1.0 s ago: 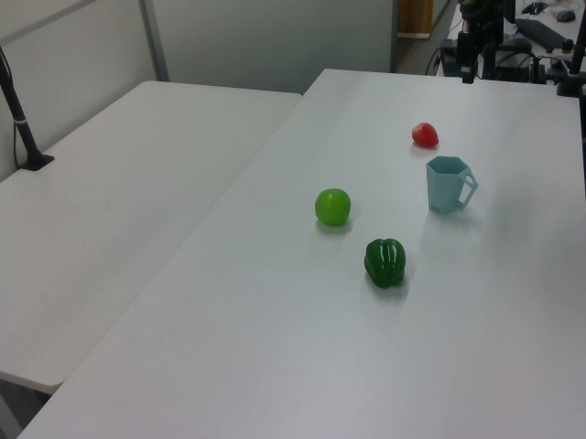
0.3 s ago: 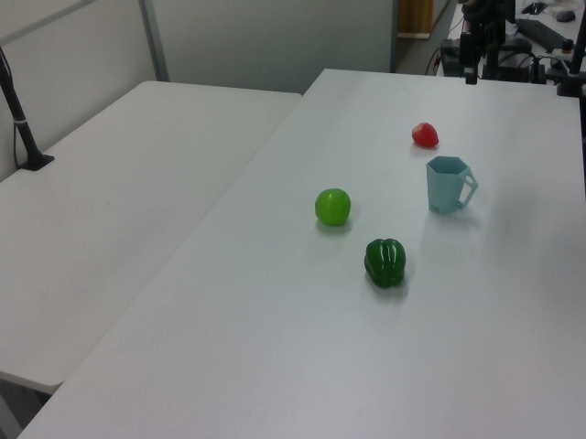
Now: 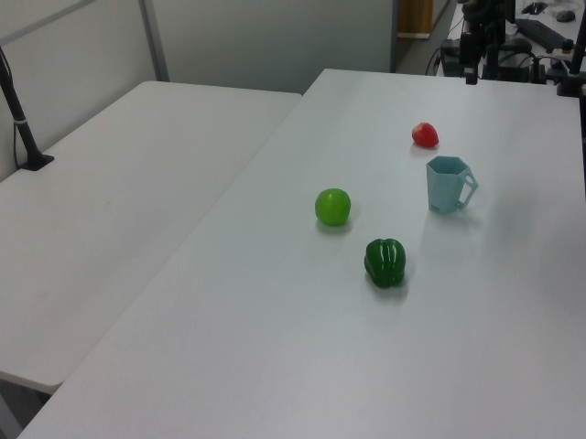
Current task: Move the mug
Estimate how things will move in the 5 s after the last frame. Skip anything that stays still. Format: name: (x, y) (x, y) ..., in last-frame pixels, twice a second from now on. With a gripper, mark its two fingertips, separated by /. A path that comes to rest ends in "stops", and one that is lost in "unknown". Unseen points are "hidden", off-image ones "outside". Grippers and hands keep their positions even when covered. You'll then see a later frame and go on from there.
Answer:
light blue hexagonal mug: (450, 185) (450, 185) (450, 185) (450, 185) (450, 185) (448, 186) (445, 185) (443, 183) (427, 138) (395, 106) (372, 119)
gripper: (491, 70)/(472, 84) (494, 95)/(477, 111) (487, 150)/(470, 171) (484, 172)/(463, 193) (481, 186)/(460, 205) (473, 191)/(458, 203) (469, 195)/(461, 200) (468, 194)/(461, 199) (452, 154)/(444, 158) (418, 121)/(409, 124) (390, 133)/(381, 136)

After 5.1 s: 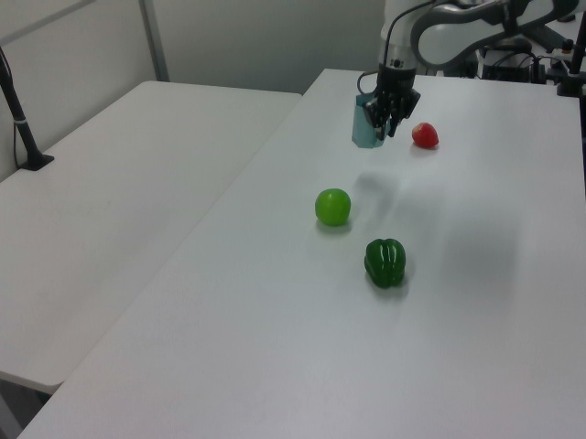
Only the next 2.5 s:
light blue hexagonal mug: (370, 121) (363, 137) (363, 149) (362, 157) stops
gripper: (389, 135)/(380, 138) (380, 153)/(371, 155) (380, 163)/(370, 166) (383, 162)/(366, 166) (408, 134)/(376, 146) (457, 78)/(433, 94)

